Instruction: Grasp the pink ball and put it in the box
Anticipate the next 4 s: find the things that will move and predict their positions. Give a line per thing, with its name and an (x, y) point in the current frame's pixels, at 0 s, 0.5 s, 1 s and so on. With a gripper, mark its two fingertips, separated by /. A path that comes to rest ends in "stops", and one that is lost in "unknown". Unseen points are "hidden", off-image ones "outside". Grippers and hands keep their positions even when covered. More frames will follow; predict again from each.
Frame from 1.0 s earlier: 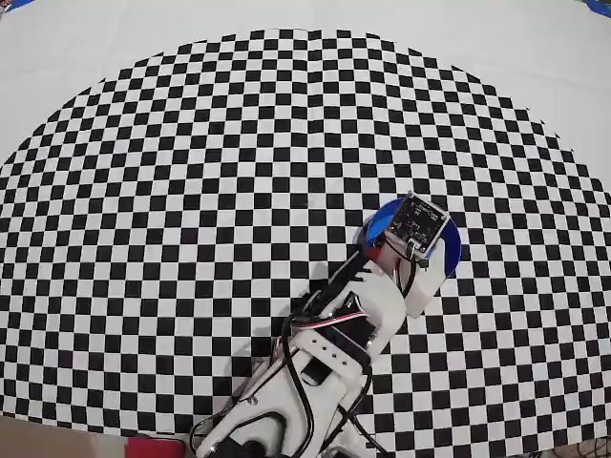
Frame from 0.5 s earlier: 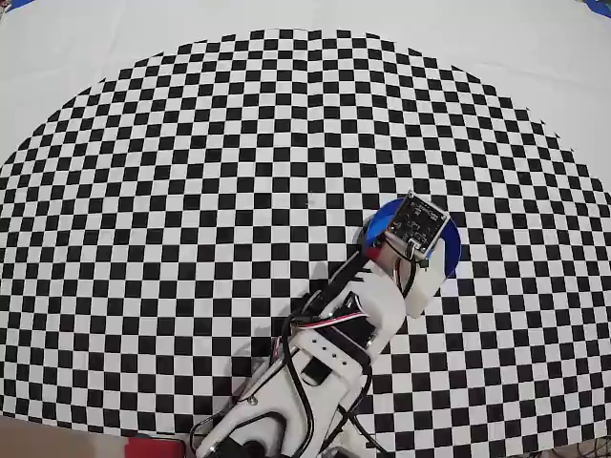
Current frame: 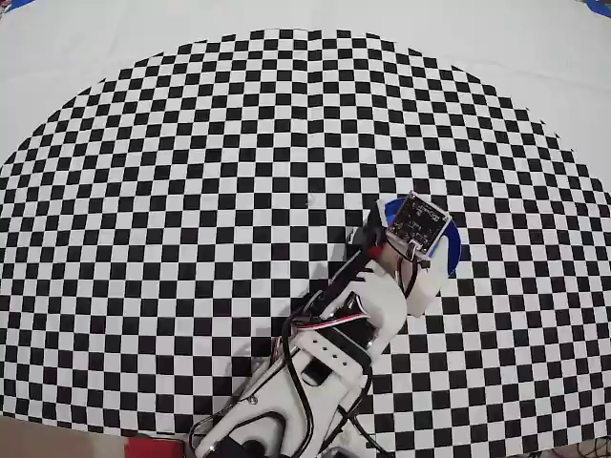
gripper: (468, 199)/(423, 175) (471, 192)/(427, 167) (453, 144)/(408, 109) (369, 111)/(348, 86) (305, 148)/(305, 147) (300, 199)/(300, 199) (303, 221)/(303, 221) stops

